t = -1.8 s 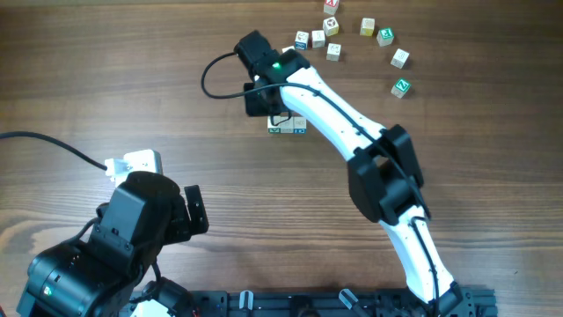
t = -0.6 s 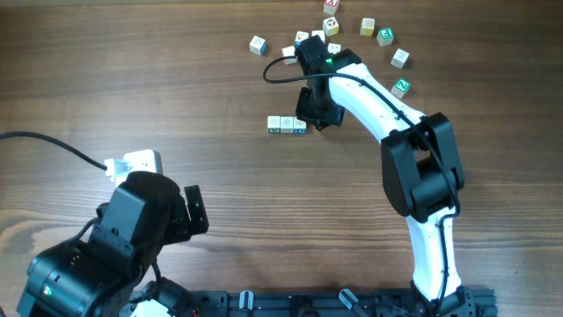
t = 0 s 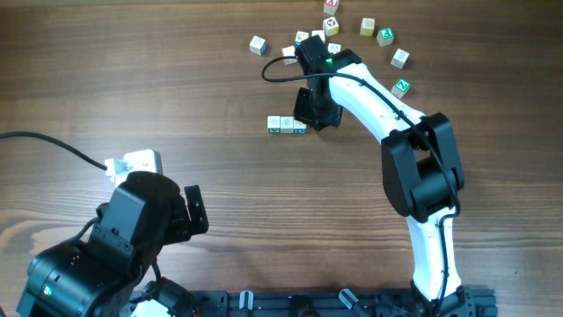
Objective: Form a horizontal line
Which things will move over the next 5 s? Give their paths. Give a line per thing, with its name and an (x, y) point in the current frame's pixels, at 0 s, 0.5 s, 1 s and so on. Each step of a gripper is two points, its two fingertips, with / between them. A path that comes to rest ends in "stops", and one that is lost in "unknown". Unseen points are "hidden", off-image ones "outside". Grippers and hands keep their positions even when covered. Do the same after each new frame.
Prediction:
robot's right gripper: (310, 124)/(310, 124) (309, 123)/(310, 124) (312, 123)/(312, 123) (331, 118)/(331, 118) (342, 98)/(342, 99) (381, 76)/(388, 78) (415, 99)/(429, 105) (449, 160)/(461, 165) (369, 204)/(377, 207) (379, 212)/(384, 214) (398, 212)/(429, 230)

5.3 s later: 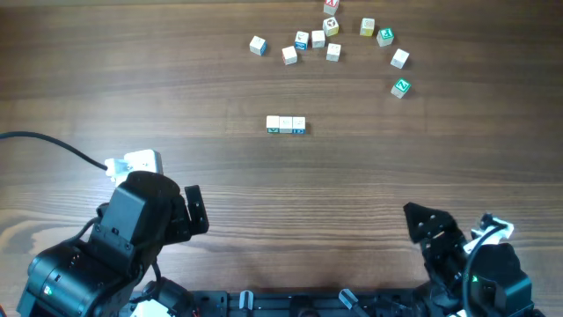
robot's right gripper: (407, 205)/(421, 237) (423, 200)/(408, 243) (423, 200)/(408, 243) (423, 200)/(408, 243) (426, 202)/(410, 244) (458, 180)/(444, 214) (448, 154)/(481, 168) (431, 158)/(474, 167) (435, 156)/(481, 166) stops

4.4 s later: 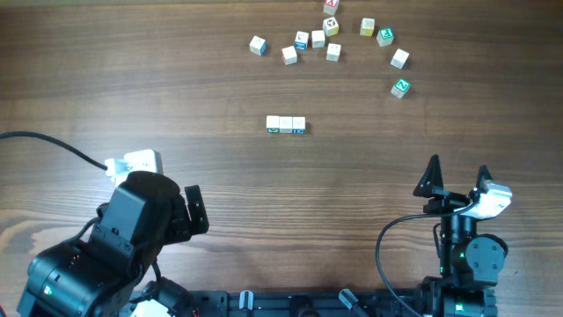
robot's left gripper: (141, 204)/(197, 194) (139, 206)/(196, 199) (151, 156)/(205, 158) (151, 163)/(198, 163) (144, 170)/(192, 167) stops

